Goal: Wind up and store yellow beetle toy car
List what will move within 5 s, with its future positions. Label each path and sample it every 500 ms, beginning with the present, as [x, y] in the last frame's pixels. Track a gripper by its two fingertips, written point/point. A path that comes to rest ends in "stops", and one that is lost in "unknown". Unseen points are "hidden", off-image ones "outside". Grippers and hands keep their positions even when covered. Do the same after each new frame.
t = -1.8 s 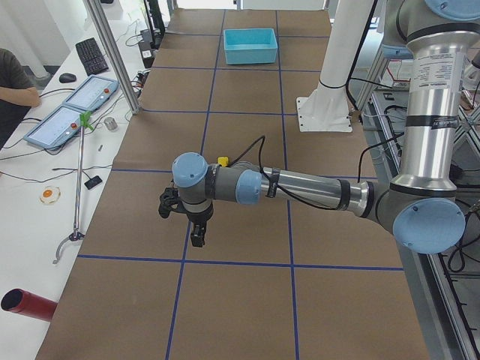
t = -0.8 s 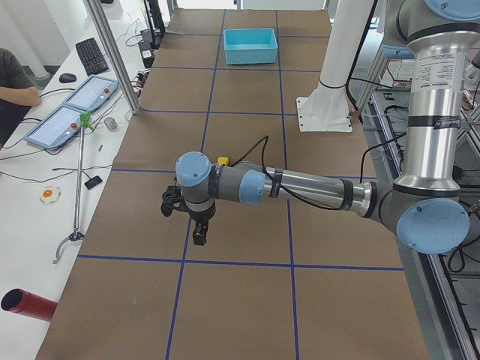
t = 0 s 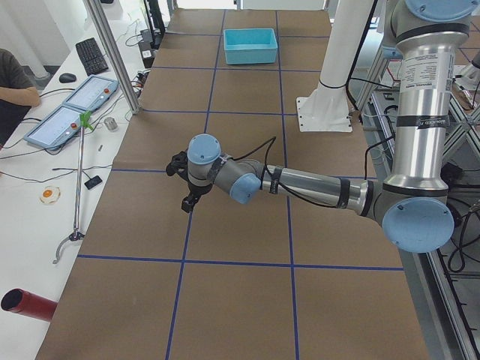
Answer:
robot's left gripper: [190, 209]/[205, 191] [198, 187]/[214, 173] [208, 167]/[225, 156] [212, 158]/[231, 152] [212, 157]/[232, 158] [214, 164]/[234, 166] [215, 167]/[235, 168] stops

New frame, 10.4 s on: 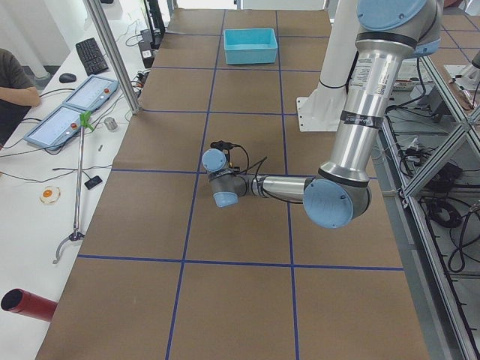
yellow beetle toy car: [227, 167] [227, 170] [227, 169] [226, 163] [225, 158] [226, 159] [227, 161] [228, 163] [229, 165] [229, 167] [230, 169]
robot's left gripper: [221, 173]/[230, 174] [220, 176]/[229, 176] [220, 178]/[230, 178] [219, 172]/[228, 173] [215, 162]/[225, 163] [217, 163]/[226, 165] [218, 165]/[227, 166] [220, 167]/[229, 168] [222, 169]/[231, 170] [221, 171]/[230, 172] [222, 173]/[231, 174]

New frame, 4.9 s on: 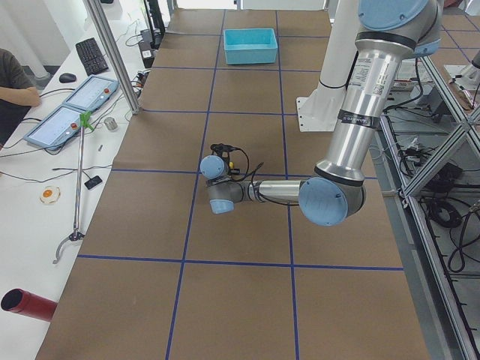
yellow beetle toy car: [229, 168] [230, 171] [231, 174] [231, 166] [232, 150] [233, 134] [233, 126] [234, 124] stops
robot's left gripper: [221, 172]/[230, 173] [222, 175]/[232, 176] [223, 178]/[232, 179] [222, 181]/[232, 181] [217, 181]/[236, 182] [216, 181]/[236, 182] [209, 185]/[229, 184] [197, 195]/[217, 187] [192, 216]/[210, 201] [190, 229]/[206, 211] [199, 242]/[212, 221]
robot's right gripper: [236, 6]/outside [236, 6]/outside [236, 6]/outside [236, 6]/outside [236, 6]/outside [236, 6]/outside [236, 6]/outside [236, 6]/outside [235, 6]/outside [233, 13]/[231, 7] [223, 27]/[218, 20]

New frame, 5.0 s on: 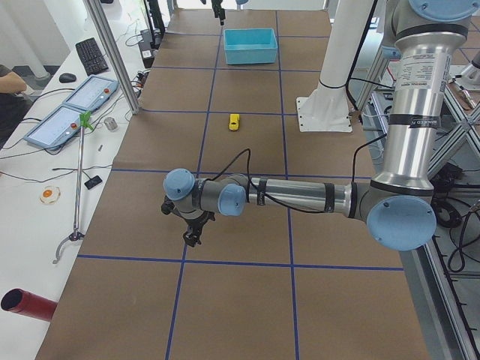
robot's left gripper: [199, 242]/[212, 221] [201, 245]/[214, 223] [199, 243]/[212, 221] [201, 244]/[213, 222] [201, 245]/[214, 223] [201, 245]/[214, 223] [201, 245]/[214, 223] [202, 249]/[215, 226] [203, 251]/[215, 228] [204, 254]/[215, 231] [204, 255]/[215, 232]
robot's right gripper: [223, 26]/[218, 20] [221, 44]/[212, 37] [225, 55]/[213, 48] [230, 66]/[217, 61] [235, 71]/[221, 68] [238, 77]/[222, 75] [236, 88]/[220, 86] [232, 100]/[215, 99] [236, 111]/[220, 110] [242, 117]/[225, 117] [245, 120]/[228, 120]

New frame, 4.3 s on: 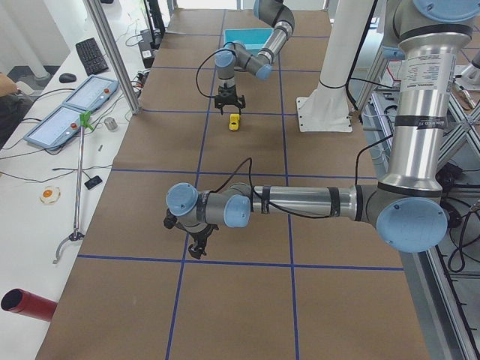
yellow beetle toy car: [234, 121] [234, 121] [234, 121] [234, 121] [234, 121] [226, 108] [220, 92] [215, 75] [210, 58] [215, 48] [226, 41]
robot's right gripper: [239, 114]/[223, 114] [245, 120]/[229, 120] [243, 119]/[226, 119] [242, 120]/[227, 119] [240, 120]/[230, 120] [234, 111]/[225, 111] [222, 92]/[213, 91] [213, 73]/[205, 72] [213, 57]/[205, 55] [222, 44]/[214, 43] [232, 35]/[225, 34]

